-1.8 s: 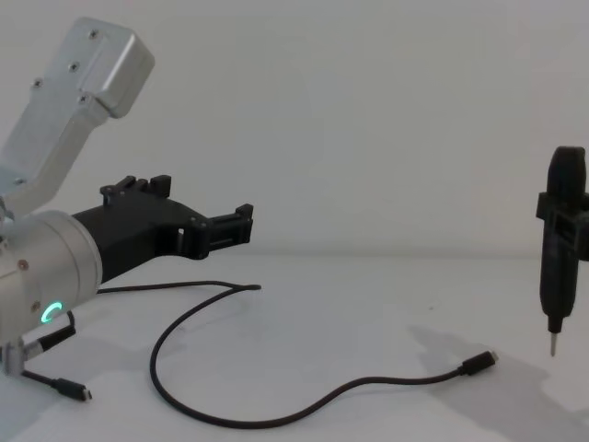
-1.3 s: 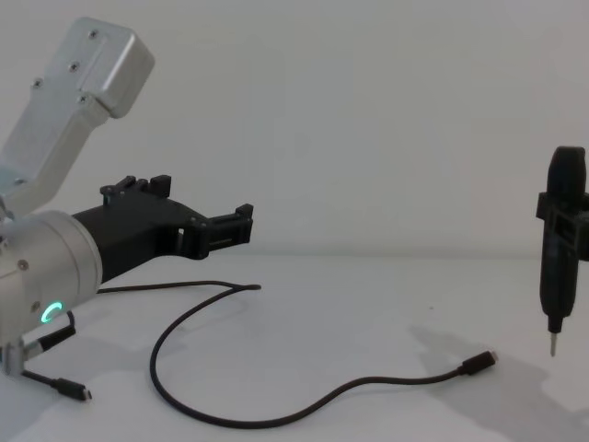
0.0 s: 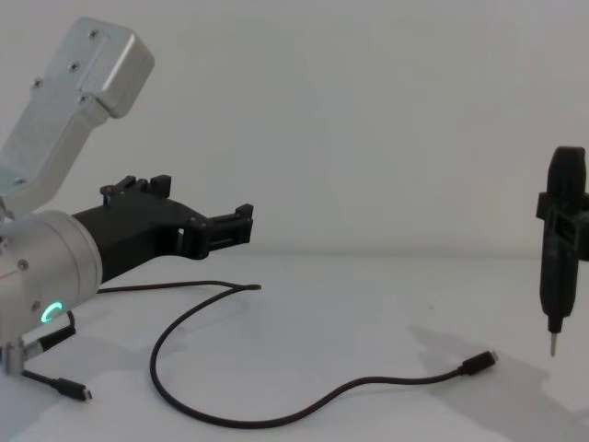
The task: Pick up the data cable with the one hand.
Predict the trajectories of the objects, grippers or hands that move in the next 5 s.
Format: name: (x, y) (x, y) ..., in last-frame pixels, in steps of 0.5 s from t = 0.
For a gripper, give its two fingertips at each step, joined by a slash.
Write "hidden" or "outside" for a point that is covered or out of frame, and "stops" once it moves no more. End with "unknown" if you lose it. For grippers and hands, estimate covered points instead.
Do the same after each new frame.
left gripper: (246, 215)/(162, 185) (251, 215)/(167, 185) (256, 216)/(173, 186) (278, 235)/(199, 201) (327, 281)/(256, 240) (375, 327)/(314, 278) (385, 372)/(330, 321) (387, 381)/(336, 328) (386, 392)/(336, 337) (386, 397)/(336, 343) (379, 392)/(341, 350)

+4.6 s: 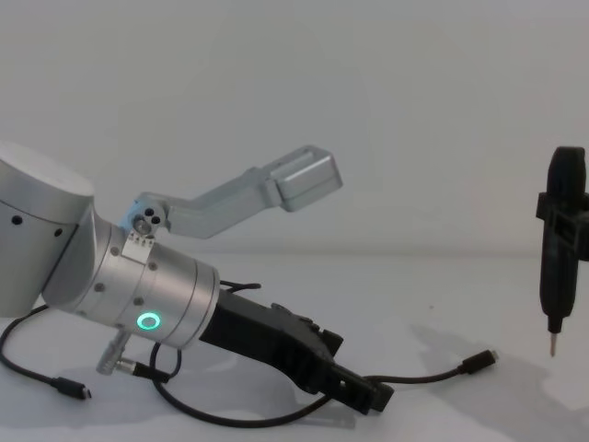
black data cable: (225, 359) (221, 357) (218, 354) (214, 352) (220, 343) (230, 319) (232, 313) (235, 307) stops
black voltage tester pen: (561, 242) (561, 242) (561, 242) (561, 242) (563, 196) (561, 141) (555, 140) (549, 140) (548, 154) (548, 164) (548, 166)
left gripper: (386, 398)/(336, 343) (377, 391)/(342, 351) (369, 384)/(348, 359) (361, 377)/(354, 367) (371, 361)/(365, 352) (386, 320)/(380, 310) (391, 310)/(385, 300) (396, 300)/(390, 289) stops
right gripper: (544, 206)/(572, 203) (544, 206)/(572, 203) (544, 206)/(572, 203) (544, 206)/(572, 203) (547, 161)/(576, 159) (548, 103)/(578, 106) (542, 103)/(572, 105) (537, 103)/(567, 105) (535, 119)/(565, 119) (534, 129)/(564, 129) (534, 132)/(564, 132)

